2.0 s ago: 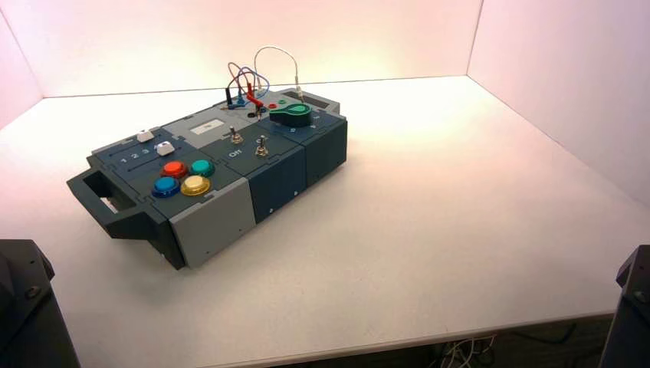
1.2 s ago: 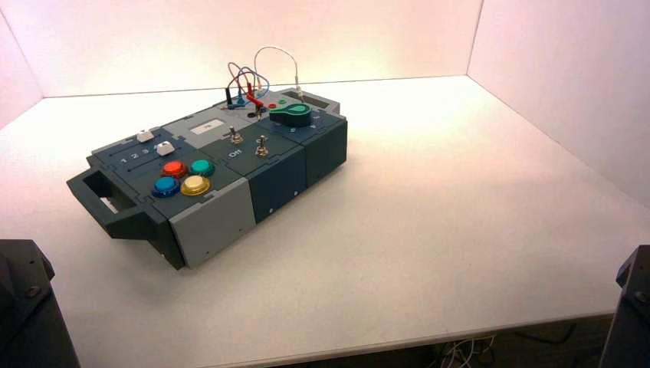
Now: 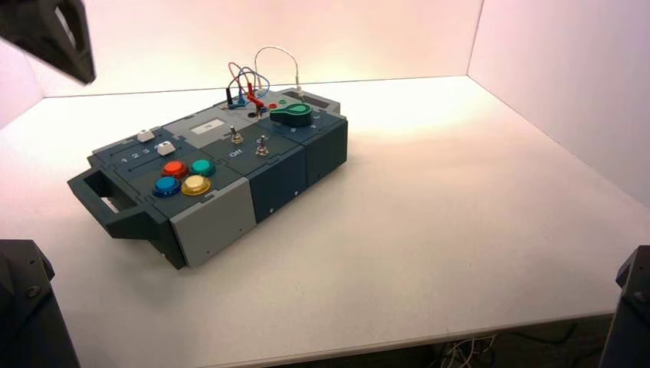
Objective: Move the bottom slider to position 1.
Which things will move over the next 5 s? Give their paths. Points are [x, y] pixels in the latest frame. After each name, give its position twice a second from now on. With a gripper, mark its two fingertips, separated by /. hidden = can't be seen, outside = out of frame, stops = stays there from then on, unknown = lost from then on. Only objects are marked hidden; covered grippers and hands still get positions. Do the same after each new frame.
control box with handles: [217, 169] [217, 169] [217, 169] [217, 169] [217, 169] [233, 160] [248, 149] [255, 143] stops
white slider knob: [165, 148] [165, 148] [165, 148] [165, 148] [166, 148] [182, 140] [199, 129] [207, 123] [207, 122] stops
robot's left gripper: [69, 78]/[69, 78] [63, 127]/[64, 127] [74, 166]/[75, 166] [91, 193]/[91, 193] [90, 187]/[91, 187] [110, 176]/[112, 176] [142, 157]/[143, 157] [150, 147]/[151, 147] [150, 148]/[151, 147] [151, 146]/[152, 146] [154, 142]/[155, 142]
robot's right gripper: outside [357, 18]/[358, 18] [333, 27]/[333, 27] [328, 23]/[328, 23] [329, 4]/[329, 4] [329, 4]/[330, 4] outside [351, 41]/[351, 41] [342, 69]/[342, 69] [346, 92]/[347, 92] [354, 89]/[354, 89]

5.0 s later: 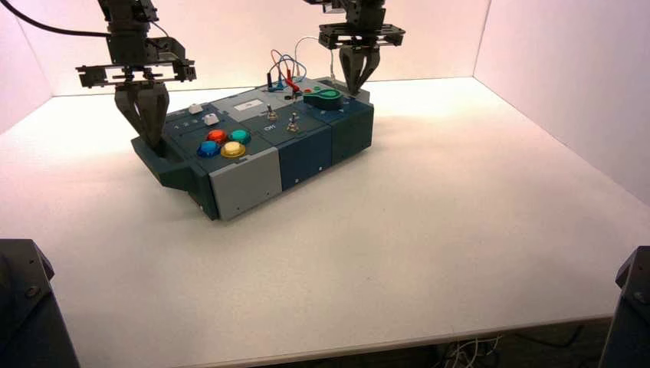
control box with handles: [259, 140] [259, 140] [271, 140] [276, 139] stops
white slider knob: [210, 119] [211, 119] [221, 112] [226, 108] stops
robot's left gripper: [154, 142]/[155, 142] [153, 142]/[155, 142] [164, 125]/[165, 124] [175, 118]/[175, 118] [176, 110]/[177, 110] [168, 64]/[169, 64] [178, 24]/[179, 23] [204, 32]/[205, 32] [250, 78]/[251, 78] [249, 93]/[250, 93] [231, 96]/[232, 95]
robot's right gripper: [354, 89]/[354, 89] [355, 95]/[356, 95] [372, 106]/[372, 106] [384, 114]/[384, 114] [388, 107]/[388, 107] [379, 59]/[379, 59] [374, 19]/[375, 19] [381, 1]/[381, 1] outside stops

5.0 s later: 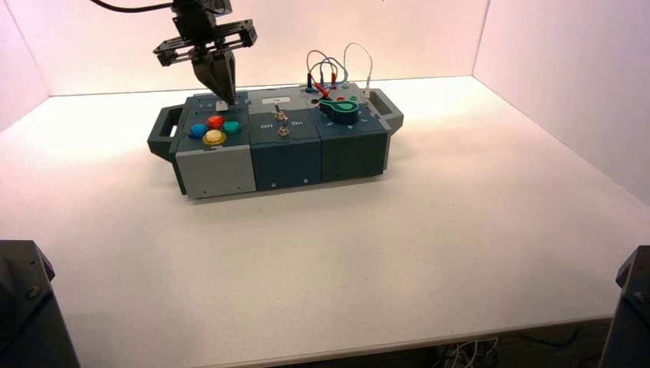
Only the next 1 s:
white slider knob: [221, 106] [205, 107] [198, 108]
robot's left gripper: [231, 96]/[232, 95] [214, 105]/[215, 105] [204, 105]/[204, 105]

